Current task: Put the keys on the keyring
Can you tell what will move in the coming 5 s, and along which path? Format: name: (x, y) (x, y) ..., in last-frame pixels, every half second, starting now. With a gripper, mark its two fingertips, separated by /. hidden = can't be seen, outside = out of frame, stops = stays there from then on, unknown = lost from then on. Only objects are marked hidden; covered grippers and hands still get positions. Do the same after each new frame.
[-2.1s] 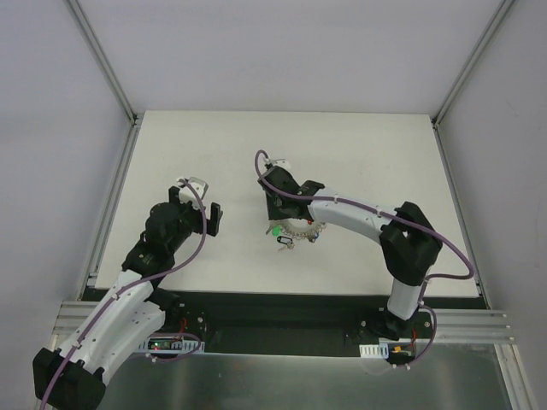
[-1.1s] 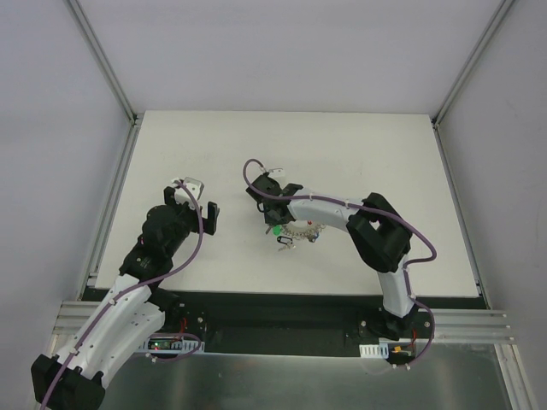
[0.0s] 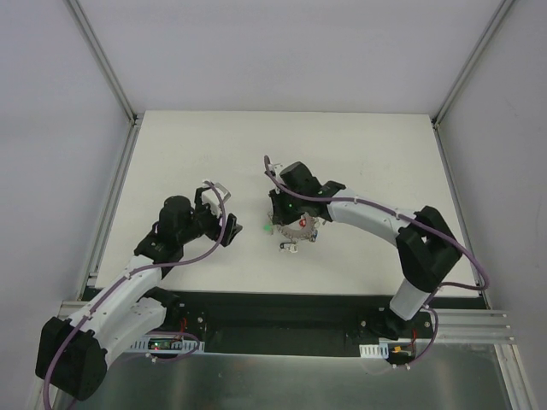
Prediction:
large metal keyring disc: (295, 221) (292, 225) (292, 223) (292, 223) (295, 222) (303, 219) (302, 217) (291, 218) (287, 223) stops
key with green tag: (269, 228) (264, 245) (263, 245) hidden hidden hidden (282, 215) (280, 217) (283, 220) stops
key with red tag: (303, 222) (303, 224) hidden hidden hidden hidden (309, 221) (291, 226) (281, 231) (282, 236) (281, 236)
key with blue tag: (313, 236) (313, 237) (312, 237) hidden hidden hidden (310, 241) (307, 243) stops
robot's left gripper: (223, 207)/(243, 225) (230, 208)/(248, 224) (194, 197)/(221, 205) (189, 206)/(216, 212) (189, 207)/(217, 213) (198, 212)/(224, 220) (217, 215)/(239, 226) (243, 205)/(259, 221) (262, 211)/(274, 228) (272, 212)/(282, 228) (275, 210)/(285, 225)
robot's right gripper: (274, 221)/(274, 221) (278, 221)/(280, 220) (260, 246)/(274, 238) (255, 247)/(270, 242) (263, 240)/(263, 240) (281, 210)/(281, 210) (287, 219)/(287, 219) (290, 213)/(290, 213) (294, 216)/(294, 216) stops

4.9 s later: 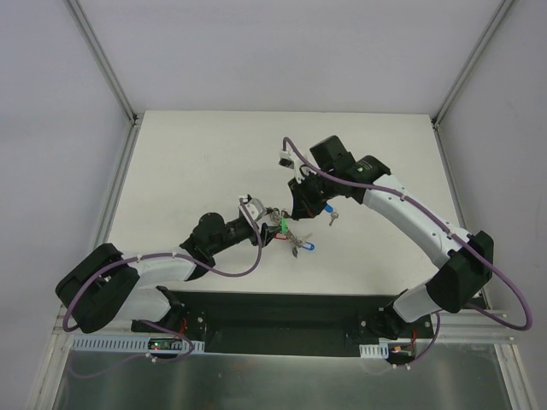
large metal keyring disc: (285, 226) (286, 227) (286, 227) (287, 229) (288, 230) (286, 231) (282, 231) (269, 233) (271, 227) stops
key with green tag: (283, 224) (286, 225) (288, 227) (289, 225) (283, 222) (283, 222) hidden (275, 219) (274, 215) (279, 217) (283, 221)
key with black tag: (295, 251) (299, 251) (298, 252) (296, 253) (299, 253) (301, 248) (300, 245) (284, 246) (286, 239) (291, 242) (290, 246)
key with red tag: (281, 237) (282, 236) (282, 236) (284, 236) (283, 238) (281, 241) (281, 241) (258, 247) (262, 243) stops
key with blue tag: (307, 245) (309, 244) (309, 244) (309, 244) (309, 244) (309, 245) (309, 245) (290, 247) (289, 239) stops
black-headed key: (286, 214) (288, 218) (289, 218) (295, 215) hidden hidden hidden hidden (252, 241) stops
robot's left gripper: (274, 210)/(284, 225) (279, 209)/(286, 218) (281, 208)/(288, 217) (286, 213)/(287, 215) (285, 217)/(286, 218) (282, 217)/(283, 219) (279, 219)/(280, 221) (270, 214)/(271, 216) (269, 211)/(270, 212) (274, 210)/(274, 211) (274, 210)/(275, 211)
robot's right gripper: (294, 217)/(294, 217) (295, 220)/(295, 220) (295, 221)/(295, 221) (303, 214)/(303, 214) (311, 219)/(311, 219) (303, 219)/(310, 215) (278, 220)/(287, 210) (301, 216)/(313, 210) (281, 208)/(288, 201) (276, 212)/(278, 209) (279, 215)/(279, 215)

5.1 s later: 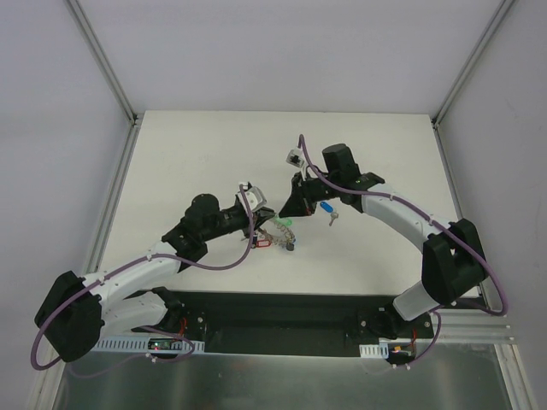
key with green tag: (284, 221) (285, 222) (290, 227) (294, 231) (292, 231) (293, 231) (293, 232) (294, 233) (292, 233) (289, 232) (287, 228)
robot's left gripper: (274, 210)/(275, 211) (274, 209)/(275, 210) (270, 202)/(271, 203) (265, 192)/(273, 207) (276, 209)/(283, 217) (283, 218)/(286, 221) (286, 223)/(289, 226) stops
robot's right gripper: (279, 215)/(279, 214) (281, 215)/(281, 215) (286, 219)/(286, 219) (290, 223)/(290, 223) (288, 222)/(288, 222) (289, 222)/(289, 222) (288, 223)/(288, 223) (288, 223)/(288, 223) (288, 223)/(288, 223) (287, 223)/(287, 223) (293, 220)/(293, 220)

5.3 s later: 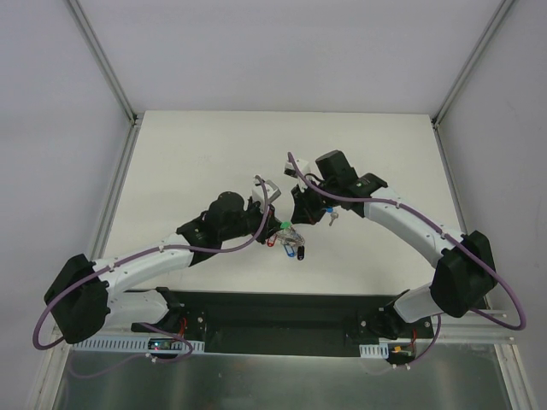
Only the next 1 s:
large metal keyring disc: (285, 233) (291, 226) (296, 221)
key with green tag: (285, 225) (297, 220) (305, 217)
robot's left gripper: (284, 223)/(285, 224) (271, 190)/(271, 191) (271, 182)/(273, 184)
robot's right gripper: (293, 220)/(293, 220) (310, 202)/(328, 194) (361, 186)/(393, 189)

